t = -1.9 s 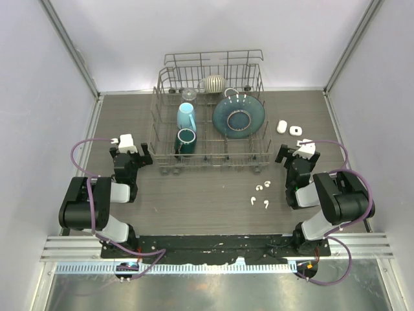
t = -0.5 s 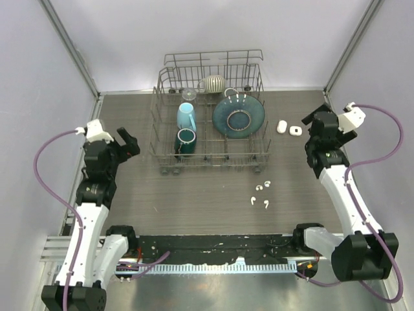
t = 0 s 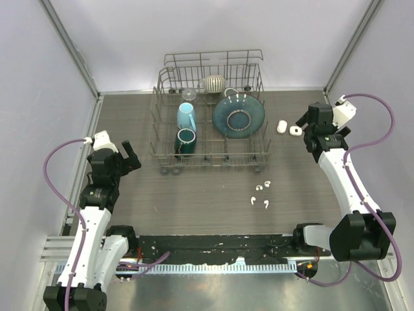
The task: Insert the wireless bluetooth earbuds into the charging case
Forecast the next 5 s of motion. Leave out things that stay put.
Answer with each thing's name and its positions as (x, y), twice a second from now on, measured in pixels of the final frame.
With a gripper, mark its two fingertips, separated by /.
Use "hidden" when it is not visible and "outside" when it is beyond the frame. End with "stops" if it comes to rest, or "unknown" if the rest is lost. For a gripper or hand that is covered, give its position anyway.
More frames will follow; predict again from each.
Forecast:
white charging case: (296, 131) (296, 131) (296, 131) (296, 131) (295, 131) (295, 131) (295, 131) (295, 131) (295, 133) (303, 118) (294, 118)
robot's left gripper: (112, 164)/(134, 155) (110, 166)/(132, 156) (114, 172)/(135, 162) (112, 172)/(134, 162) (112, 173)/(133, 162) (112, 173)/(134, 162) (113, 173)/(134, 162) (112, 173)/(134, 162) (110, 163)/(131, 153) (119, 154)/(139, 144) (122, 152)/(138, 136)
robot's right gripper: (308, 122)/(327, 139) (302, 113)/(317, 127) (298, 119)/(306, 135) (298, 116)/(300, 134) (297, 124)/(297, 139) (299, 125)/(299, 139) (298, 126)/(298, 139) (297, 129)/(297, 137) (297, 130)/(298, 140) (305, 112)/(306, 124) (294, 112)/(296, 123)

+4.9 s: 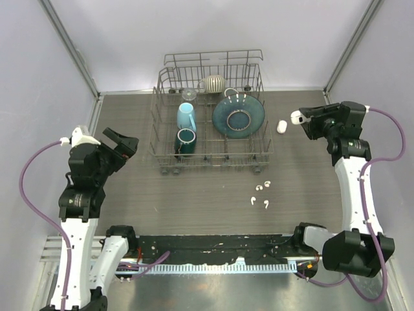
white charging case: (298, 117) (282, 122) (268, 126) (255, 133) (241, 136) (227, 136) (225, 135) (225, 134) (225, 133) (219, 134) (213, 139)
robot's left gripper: (121, 155)/(136, 139) (116, 149)/(134, 135) (104, 152)/(125, 138) (142, 145)/(156, 137) (184, 144)/(203, 144) (203, 135)/(222, 138) (217, 134)/(231, 138) (223, 135)/(233, 138) (227, 135)/(229, 136) (220, 135)/(223, 137) (206, 139)/(209, 142)
robot's right gripper: (300, 111)/(302, 122) (280, 115)/(283, 126) (274, 116)/(278, 127) (256, 131)/(258, 142) (241, 127)/(241, 139) (229, 129)/(229, 141) (227, 128)/(227, 140) (227, 129)/(226, 140) (227, 127)/(227, 139) (225, 122)/(229, 140) (220, 130)/(223, 145)

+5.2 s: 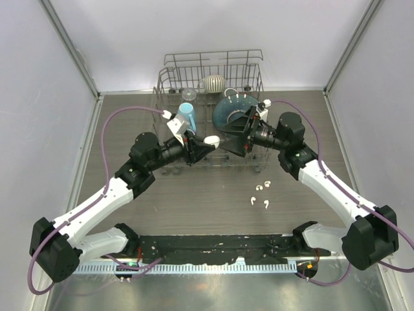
white charging case: (212, 141) (213, 139) (215, 141) (215, 140) (215, 139) (215, 139) (215, 137) (211, 144) (203, 150) stops
robot's left gripper: (211, 143)/(214, 146) (213, 140)/(216, 144) (215, 142)/(217, 145) (215, 139)/(217, 143) (215, 139)/(217, 142) (214, 137)/(217, 142) (216, 137)/(218, 140) (213, 142)/(216, 146) (202, 149)/(205, 155) (201, 149)/(203, 154) (204, 150)/(207, 155)
robot's right gripper: (218, 130)/(219, 145) (214, 133)/(215, 149) (214, 133)/(213, 146) (214, 132)/(212, 146) (214, 135)/(212, 146) (215, 134)/(212, 145) (215, 133)/(211, 144) (212, 137)/(210, 150) (214, 142)/(218, 150) (210, 156)/(219, 157) (207, 154)/(216, 155)

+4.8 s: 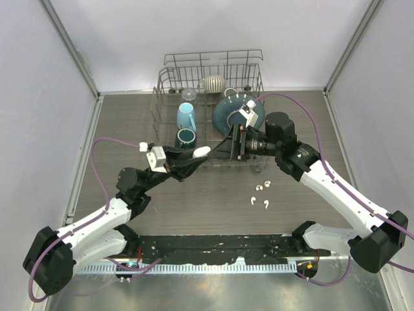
white charging case: (202, 152) (204, 152) (206, 152) (205, 155) (199, 155) (195, 155) stops
robot's left gripper: (203, 150)/(206, 156) (205, 149)/(208, 154) (209, 154)/(211, 160) (208, 157)/(210, 162) (202, 155)/(204, 161) (196, 156)/(198, 163) stops
robot's right gripper: (208, 156)/(217, 157) (206, 153)/(216, 155) (204, 140)/(211, 145) (218, 126)/(223, 133) (269, 136)/(289, 147) (277, 187)/(287, 193) (267, 198)/(278, 202) (265, 196)/(274, 200) (263, 197)/(271, 200) (263, 198)/(271, 201) (263, 200)/(271, 203)

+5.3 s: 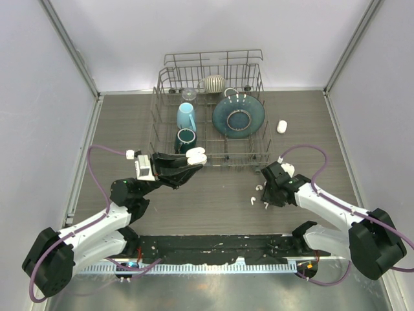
white earbud: (266, 204) (266, 204) (266, 203) (266, 203) (266, 203) (266, 198) (265, 185) (264, 170) hidden hidden hidden
robot's left gripper: (199, 157)/(201, 163) (199, 157)/(201, 163) (199, 157)/(201, 163) (200, 157)/(201, 163) (200, 157)/(202, 163) (200, 157)/(201, 163) (195, 151)/(198, 156) (194, 150)/(197, 156) (196, 151)/(198, 156) (198, 151)/(200, 156) (202, 152)/(204, 157)
robot's right gripper: (264, 200)/(271, 203) (266, 200)/(270, 202) (263, 198)/(271, 201) (264, 199)/(271, 202) (264, 200)/(269, 202) (265, 198)/(269, 199) (264, 180)/(267, 181) (263, 164)/(267, 165) (264, 147)/(268, 147) (257, 141)/(261, 141) (229, 142)/(233, 140)

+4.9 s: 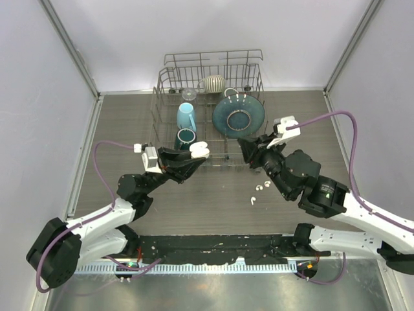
white earbud: hidden (216, 146) (206, 154) (206, 154) (207, 155) hidden hidden hidden hidden hidden hidden
robot's right gripper: (240, 138)/(244, 137) (213, 145)/(217, 143) (205, 154)/(208, 150) (206, 152)/(210, 149) (206, 153)/(210, 150) (206, 155)/(210, 152) (200, 161)/(210, 152) (206, 150)/(227, 137) (212, 136)/(227, 136) (205, 149)/(213, 153) (210, 153)/(219, 151)

